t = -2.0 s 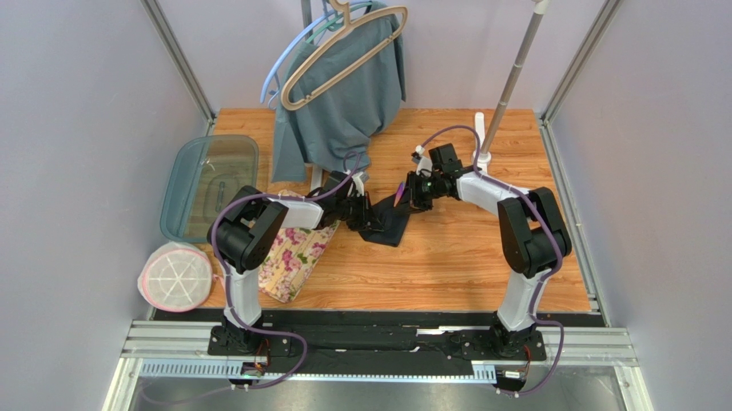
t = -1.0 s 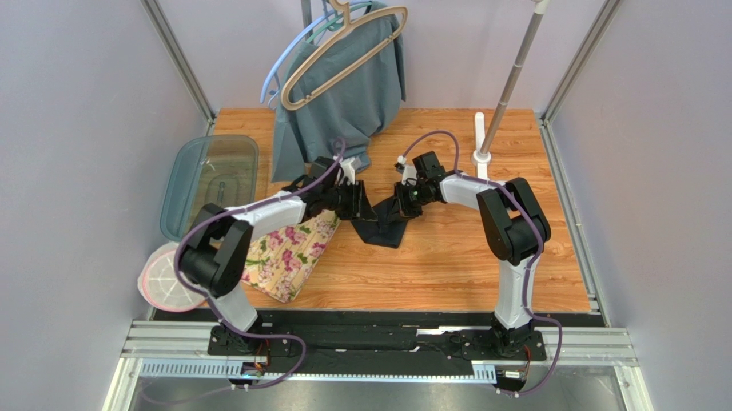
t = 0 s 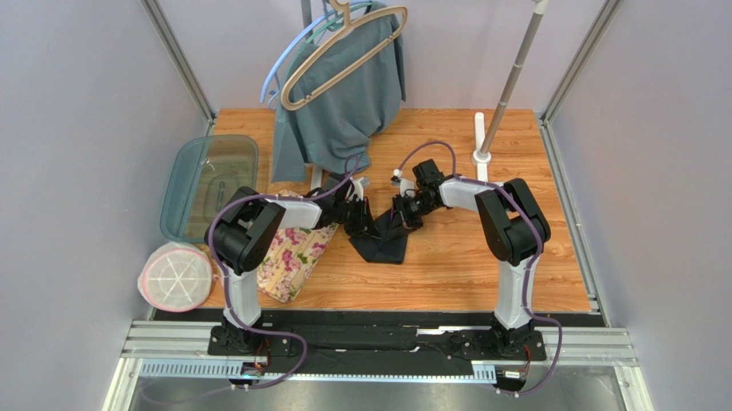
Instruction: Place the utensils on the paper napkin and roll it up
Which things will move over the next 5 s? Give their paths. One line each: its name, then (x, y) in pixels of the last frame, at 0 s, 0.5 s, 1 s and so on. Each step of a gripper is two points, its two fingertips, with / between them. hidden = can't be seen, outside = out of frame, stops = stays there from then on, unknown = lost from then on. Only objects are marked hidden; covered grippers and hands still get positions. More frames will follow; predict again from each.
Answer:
robot's right gripper: (387, 238)/(387, 238) (392, 224)/(393, 224) (389, 233)/(389, 233) (388, 235)/(388, 235) (386, 235)/(386, 235) (387, 225)/(388, 224) (388, 232)/(389, 232) (388, 233)/(388, 233) (387, 233)/(388, 232) (389, 219)/(390, 219) (388, 230)/(389, 230)

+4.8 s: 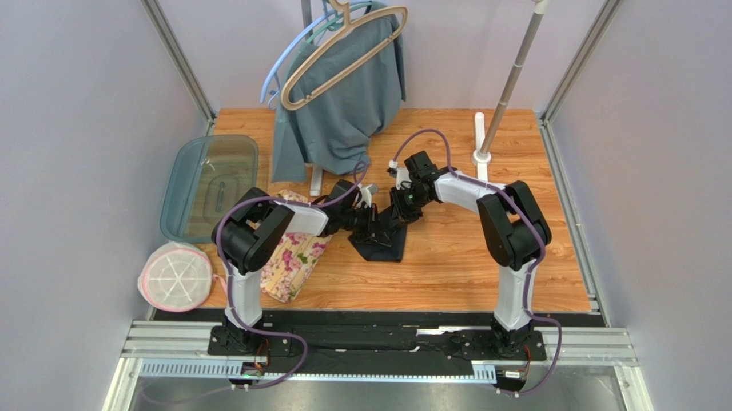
robot's left gripper: (390, 244)/(390, 244) (373, 234)/(383, 233) (344, 243)/(360, 243) (361, 238)/(367, 237) (366, 234)/(366, 234) (360, 243)/(370, 241) (357, 253)/(368, 248) (364, 241)/(373, 237) (363, 241)/(366, 240) (384, 236)/(384, 236) (385, 243)/(385, 243)

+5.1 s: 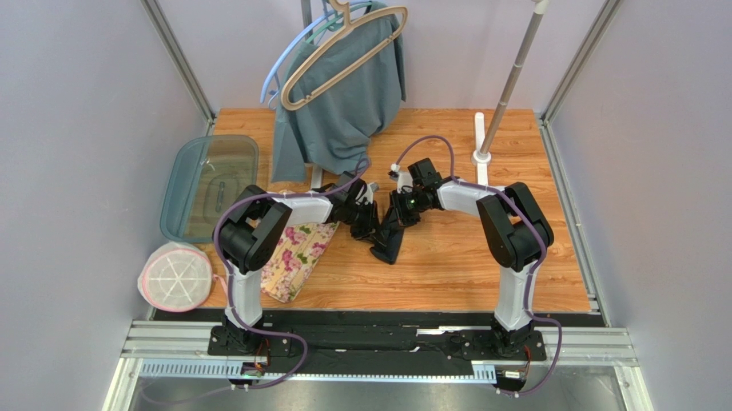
robot's left gripper: (384, 243)/(384, 243) (381, 242)/(381, 242) (381, 242)/(381, 242) (385, 242)/(385, 242) (399, 246)/(399, 246) (397, 250)/(399, 250) (397, 251)/(399, 250) (396, 251)/(396, 251) (388, 252)/(389, 252) (391, 255)/(393, 256) (392, 255)/(404, 256)
robot's right gripper: (386, 231)/(387, 231) (400, 221)/(401, 221) (398, 229)/(399, 229) (397, 231)/(397, 231) (397, 231)/(397, 231) (397, 230)/(397, 230) (409, 214)/(409, 214) (406, 222)/(406, 222) (405, 222)/(405, 222) (404, 222)/(404, 222) (393, 214)/(394, 214)

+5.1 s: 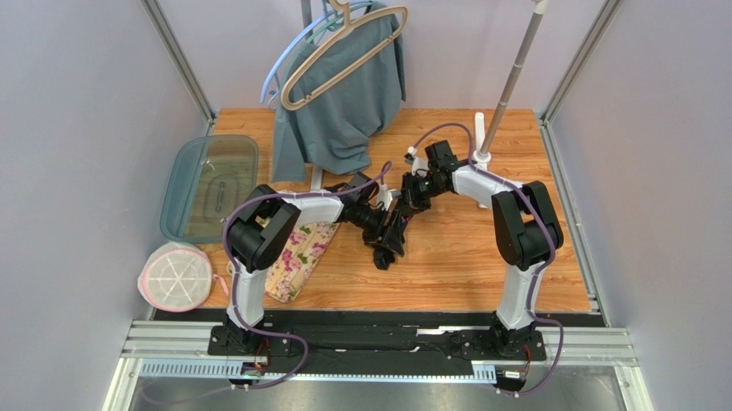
robot's left gripper: (392, 255)/(404, 256) (391, 255)/(403, 256) (393, 250)/(396, 250) (385, 270)/(386, 270) (387, 260)/(387, 260) (387, 258)/(387, 258) (389, 257)/(389, 257) (389, 257)/(389, 257) (390, 256)/(390, 256) (389, 251)/(391, 251) (366, 212)/(379, 216)
robot's right gripper: (392, 216)/(393, 216) (388, 234)/(388, 234) (388, 235)/(388, 235) (388, 235)/(388, 235) (388, 234)/(388, 234) (389, 234)/(389, 234) (397, 209)/(406, 209) (394, 233)/(409, 236) (390, 228)/(401, 231) (395, 226)/(395, 226) (398, 220)/(398, 220)

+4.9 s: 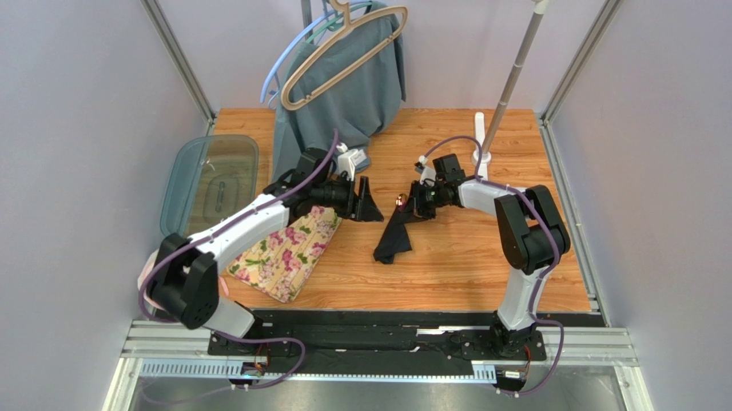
black paper napkin: (393, 236) (395, 234) (397, 229) (393, 223) (383, 234) (377, 253) (375, 263) (376, 261) (373, 253) stops
iridescent knife: (392, 226) (393, 220) (395, 214) (388, 207) (374, 215) (365, 234) (362, 245) (362, 242) (359, 236) (356, 226) (356, 228)
shiny metallic spoon: (393, 224) (394, 217) (394, 210) (386, 207) (373, 218) (365, 239) (364, 248) (366, 246) (363, 240) (361, 231) (361, 233)
robot's left gripper: (371, 215)/(383, 218) (341, 206)/(360, 215) (338, 212)/(354, 220) (340, 222)/(352, 234) (347, 216)/(353, 235) (363, 224)/(361, 250) (369, 227)/(365, 249) (366, 242)/(366, 242) (362, 230)/(362, 230) (361, 221)/(361, 221) (361, 223)/(361, 223)
robot's right gripper: (398, 221)/(398, 221) (396, 214)/(396, 214) (395, 207)/(395, 207) (389, 197)/(389, 197) (374, 211)/(374, 211) (365, 232)/(365, 232) (362, 242)/(362, 242) (363, 239)/(363, 239) (386, 246)/(388, 213) (398, 256)/(400, 240) (396, 258)/(401, 229)

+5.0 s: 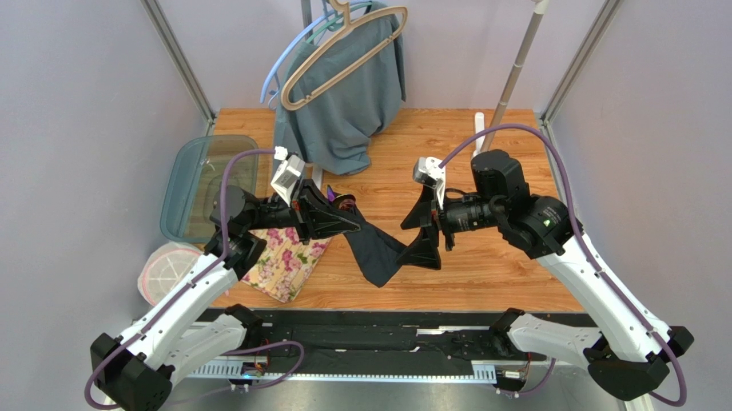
black paper napkin: (373, 249) (371, 255) (370, 259) (368, 254) (367, 250) (370, 249) (370, 235) (371, 217) (376, 213) (379, 214) (380, 218)
iridescent knife: (356, 228) (355, 234) (354, 238) (353, 235) (355, 231) (359, 229) (360, 217) (361, 201) (364, 198) stops
shiny metallic spoon: (361, 233) (360, 239) (359, 243) (358, 239) (362, 236) (367, 233) (367, 219) (368, 200) (371, 196) stops
robot's left gripper: (360, 224)/(360, 224) (360, 231)/(360, 231) (359, 234)/(359, 234) (359, 232)/(359, 232) (365, 232)/(365, 232) (371, 232)/(371, 232) (370, 212)/(370, 212) (364, 193)/(364, 193) (368, 191)/(368, 191) stops
robot's right gripper: (396, 260)/(401, 227) (397, 268)/(396, 236) (398, 272)/(394, 253) (397, 256)/(397, 256) (380, 240)/(380, 240) (362, 266)/(362, 266) (394, 218)/(400, 211) (400, 207)/(420, 195) (365, 222)/(381, 206) (362, 231)/(368, 219) (361, 230)/(362, 226)

